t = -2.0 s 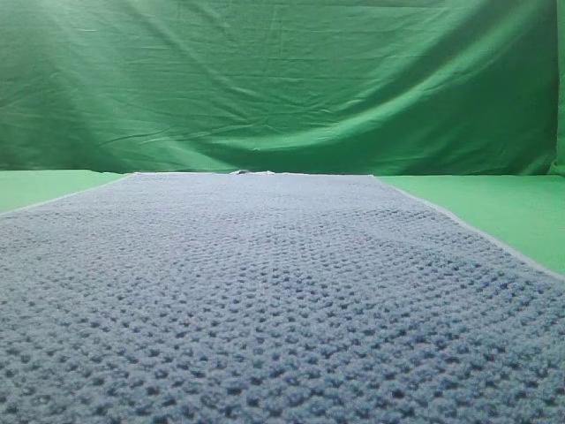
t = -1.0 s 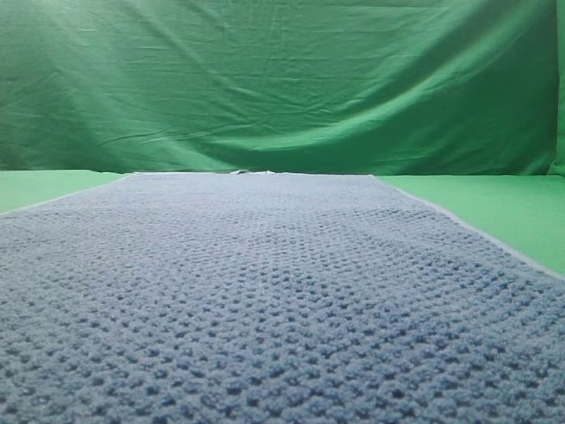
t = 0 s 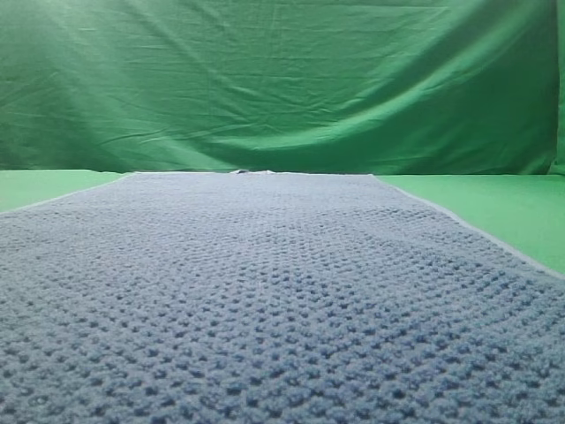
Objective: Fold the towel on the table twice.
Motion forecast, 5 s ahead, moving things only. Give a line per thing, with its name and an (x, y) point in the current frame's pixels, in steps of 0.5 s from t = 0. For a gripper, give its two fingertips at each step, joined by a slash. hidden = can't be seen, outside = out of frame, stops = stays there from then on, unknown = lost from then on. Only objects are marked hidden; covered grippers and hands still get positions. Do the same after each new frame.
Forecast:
left gripper: outside outside outside outside outside outside outside (0, 171)/(64, 164) (0, 195)/(68, 188) (0, 216)/(65, 212) (12, 215)/(59, 213)
right gripper: outside outside outside outside outside (470, 83)/(498, 87) (428, 128)/(483, 129) (386, 173)/(468, 171) (375, 205)/(458, 203) (378, 216)/(453, 214) (383, 216)/(441, 213)

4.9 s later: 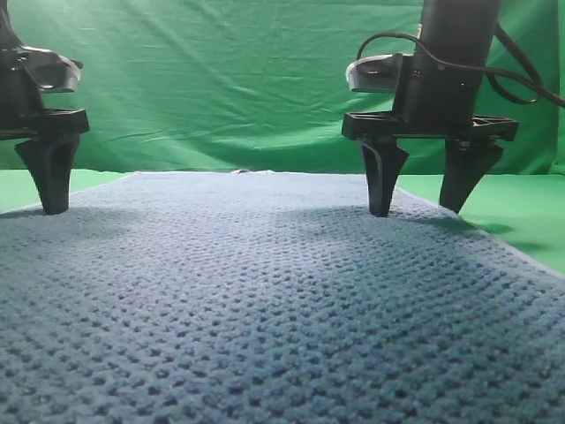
blue knitted towel: (272, 295) (272, 293) (273, 266) (239, 134) (233, 97) (237, 92) (247, 92) (247, 90) (263, 95) (267, 124) (272, 154)
left gripper: (0, 216)/(56, 214) (52, 212)/(71, 212) (58, 140)/(71, 142) outside outside outside outside outside outside outside outside
right gripper: (380, 216)/(449, 213) (393, 216)/(415, 214) (395, 132)/(408, 130) outside outside outside outside outside outside outside (503, 62)/(521, 64)

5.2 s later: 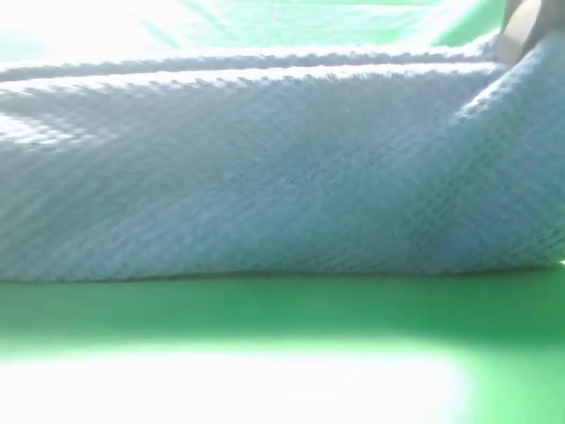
blue knitted towel: (274, 165) (269, 177) (264, 188) (264, 201) (265, 210) stops
left gripper: outside outside (69, 132)/(81, 132) (61, 140)/(92, 139) (54, 148)/(102, 145) outside outside outside outside outside outside
right gripper: (503, 62)/(521, 64) (465, 96)/(480, 96) (428, 130)/(440, 128) (404, 138)/(439, 134) (390, 137)/(447, 132) outside outside outside outside outside outside

